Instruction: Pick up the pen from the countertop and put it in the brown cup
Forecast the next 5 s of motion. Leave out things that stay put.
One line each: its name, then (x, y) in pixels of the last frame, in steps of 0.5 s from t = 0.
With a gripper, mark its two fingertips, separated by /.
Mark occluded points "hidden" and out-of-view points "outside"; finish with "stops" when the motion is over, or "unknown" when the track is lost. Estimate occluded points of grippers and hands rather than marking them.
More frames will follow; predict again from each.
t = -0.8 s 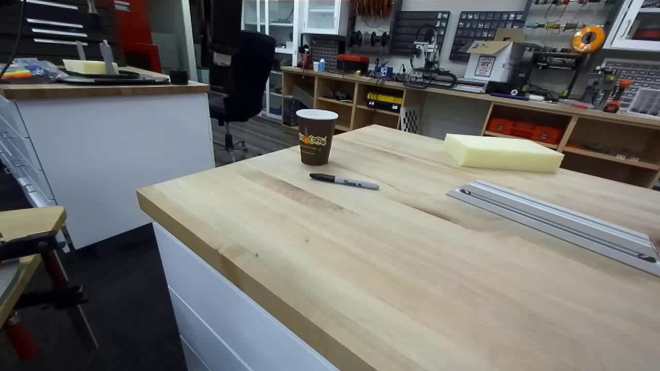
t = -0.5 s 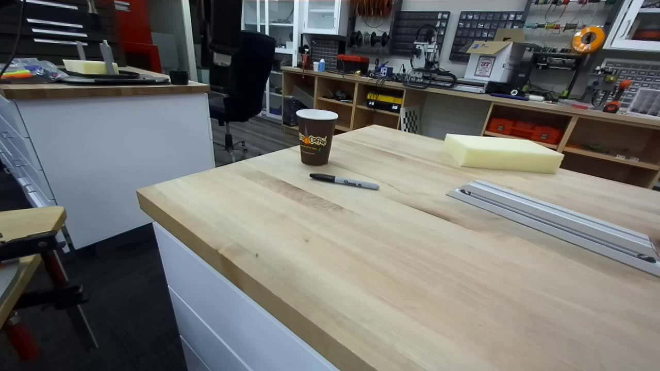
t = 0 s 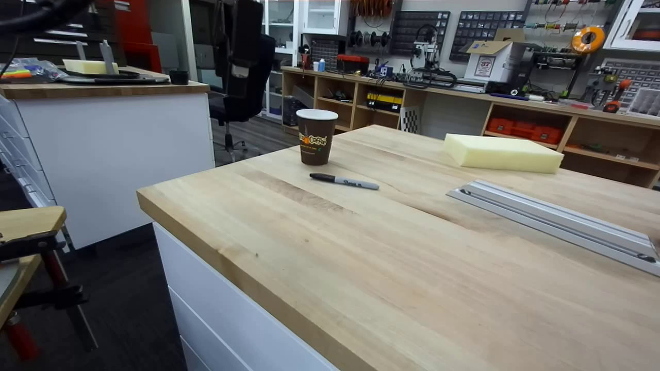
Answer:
gripper: (236, 94)/(224, 77) (295, 114)/(287, 104) (308, 115)/(311, 114) (305, 139)/(313, 135) (325, 124)/(331, 120) (344, 116)/(348, 107) (329, 148)/(334, 132) (314, 164)/(319, 149) (325, 170)/(329, 155) (329, 177)/(332, 162) (341, 186)/(343, 174)

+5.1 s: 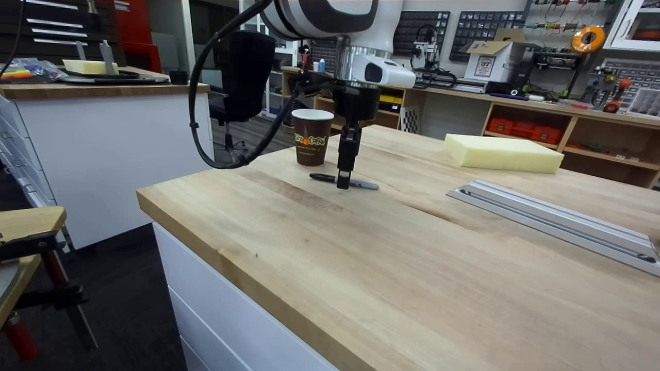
black and gray marker pen: (344, 181) (343, 180) (337, 165) (341, 128) (357, 98) (367, 89) (377, 80) (358, 77) (350, 77) (344, 79) (338, 82)
gripper: (342, 187)/(344, 178) (348, 185)/(348, 183) (340, 170)/(340, 169) (344, 133)/(343, 132) (364, 102)/(362, 101) (380, 98)/(378, 97) (389, 82)/(386, 81) (366, 79)/(363, 78) (349, 74)/(346, 72) (346, 81)/(343, 80) (346, 81)/(343, 80)

